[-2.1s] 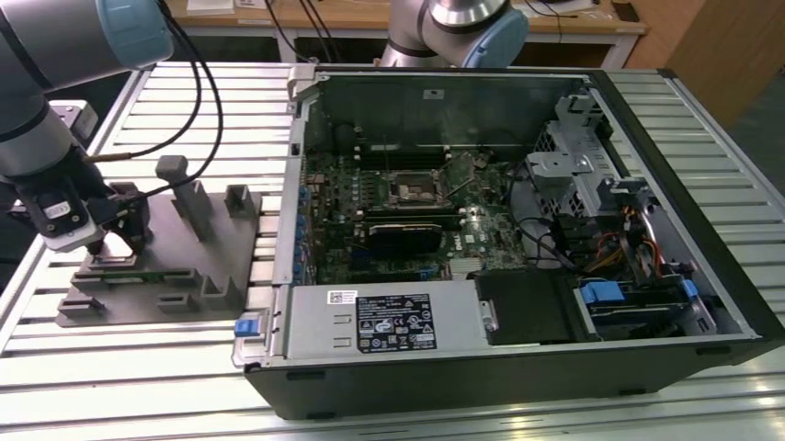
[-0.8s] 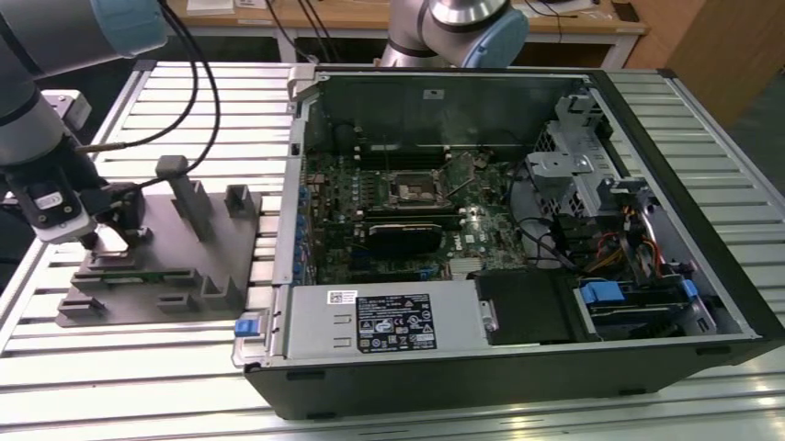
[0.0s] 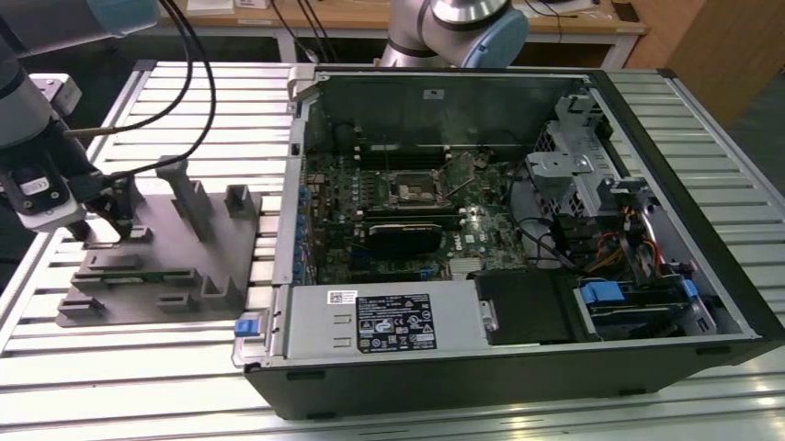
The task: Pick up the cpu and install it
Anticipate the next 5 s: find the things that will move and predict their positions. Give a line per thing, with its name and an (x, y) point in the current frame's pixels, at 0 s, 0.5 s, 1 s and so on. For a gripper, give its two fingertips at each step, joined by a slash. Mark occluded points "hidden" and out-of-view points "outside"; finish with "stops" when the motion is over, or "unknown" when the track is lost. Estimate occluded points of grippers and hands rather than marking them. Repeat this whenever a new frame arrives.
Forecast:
silver square CPU chip: (103, 234) (98, 229) (93, 223) (88, 218) (85, 214) (83, 211) (80, 208) (77, 203) (74, 200) (71, 196) (70, 194)
gripper: (132, 238)/(96, 239) (129, 233)/(92, 235) (123, 227)/(85, 228) (121, 223)/(83, 224) (119, 220)/(80, 221) (116, 217)/(77, 218) (114, 214)/(75, 215) (112, 210)/(72, 212) (109, 207)/(69, 208) stops

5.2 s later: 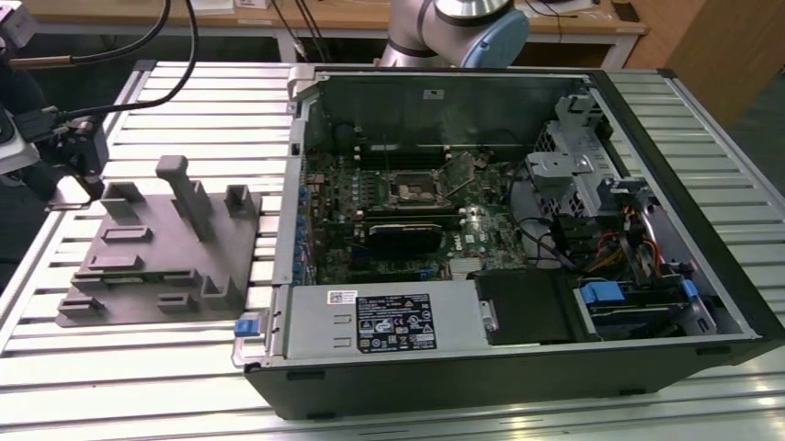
silver square CPU chip: (70, 194) (68, 191) (65, 188) (62, 185) (58, 180) (53, 174) (49, 169) (43, 163) (38, 157) (31, 148) (25, 140)
gripper: (106, 201)/(65, 202) (103, 198)/(62, 199) (103, 196)/(61, 197) (100, 192)/(58, 193) (97, 188)/(55, 189) (93, 183)/(50, 184) (89, 177)/(45, 178) (85, 171)/(40, 172) (81, 166)/(35, 167) (76, 159)/(29, 160) (70, 152)/(23, 153)

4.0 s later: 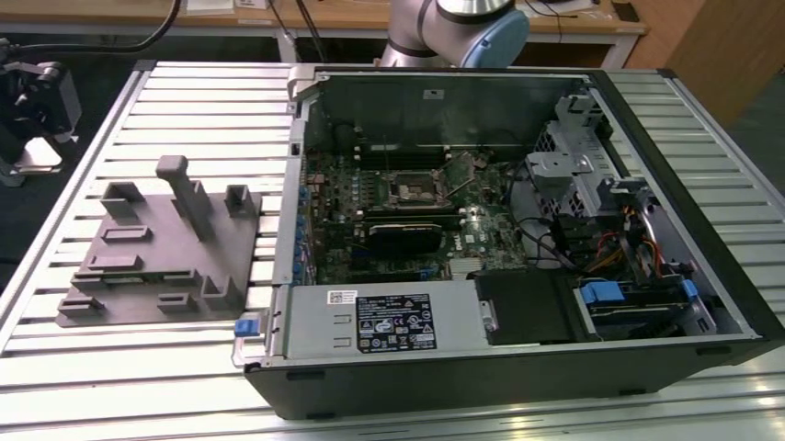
silver square CPU chip: (38, 157) (31, 148) (25, 140) (18, 131) (12, 123) (7, 115) (12, 113) (26, 113) (41, 113) (56, 112) (70, 112)
gripper: (81, 166)/(35, 167) (76, 159)/(29, 160) (70, 152)/(23, 153) (64, 145)/(16, 145) (59, 138)/(10, 138) (53, 129)/(2, 130) (59, 128)/(9, 128) (74, 128)/(25, 128) (88, 128)/(38, 128) (102, 128)/(52, 128) (116, 127)/(67, 128)

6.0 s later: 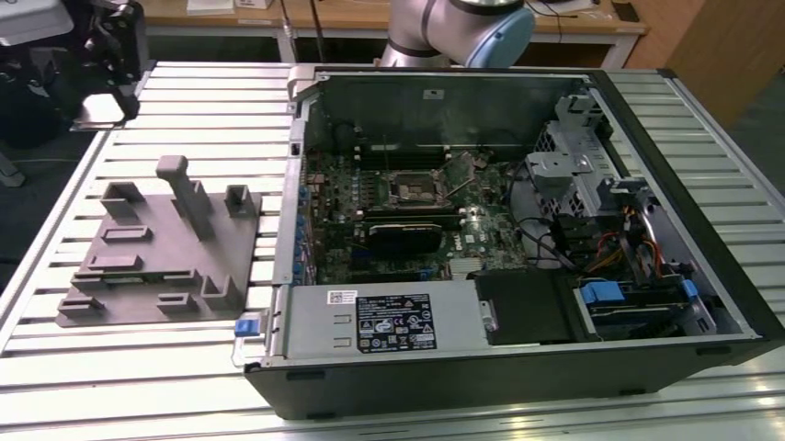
silver square CPU chip: (99, 111) (114, 111) (130, 111) (146, 110) (160, 110) (175, 110) (191, 110) (205, 110) (220, 110) (236, 110) (252, 110)
gripper: (142, 127)/(94, 128) (155, 127)/(107, 128) (169, 127)/(121, 127) (185, 127)/(137, 127) (199, 127)/(151, 127) (213, 127)/(166, 127) (227, 127)/(181, 127) (241, 127)/(195, 127) (256, 127)/(210, 127) (270, 126)/(225, 127) (284, 126)/(239, 127)

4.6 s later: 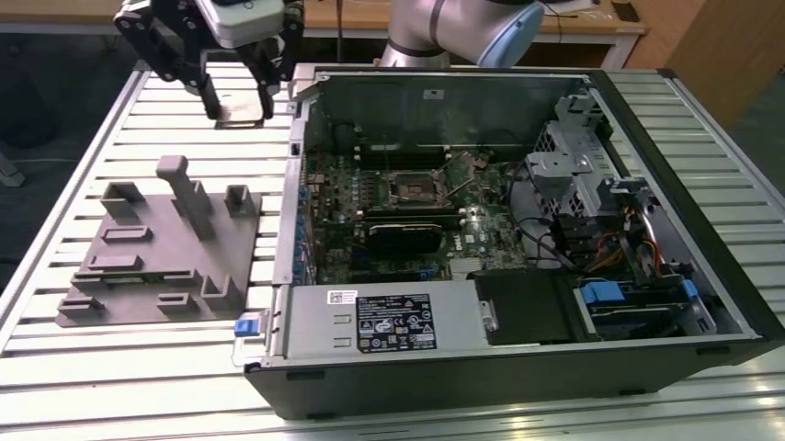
silver square CPU chip: (239, 110) (255, 110) (271, 110) (287, 110) (303, 110) (319, 109) (335, 109) (351, 109) (366, 109) (375, 107) (383, 106)
gripper: (273, 126)/(228, 127) (287, 126)/(242, 127) (302, 126)/(257, 126) (316, 126)/(272, 126) (331, 126)/(287, 126) (346, 126)/(302, 126) (361, 126)/(317, 126) (375, 126)/(332, 126) (392, 125)/(349, 126) (399, 124)/(356, 124) (405, 122)/(364, 122)

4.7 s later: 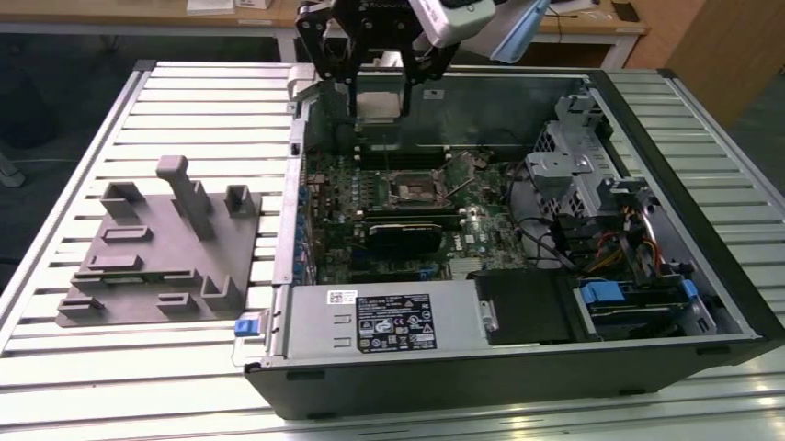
silver square CPU chip: (379, 107) (387, 105) (394, 104) (402, 103) (407, 100) (410, 97) (416, 95) (421, 94) stops
gripper: (401, 123)/(359, 123) (409, 121)/(367, 122) (418, 121)/(377, 121) (423, 119)/(382, 119) (427, 115)/(386, 115) (429, 113)/(389, 113) (434, 110)/(394, 111) (440, 108)/(400, 108) stops

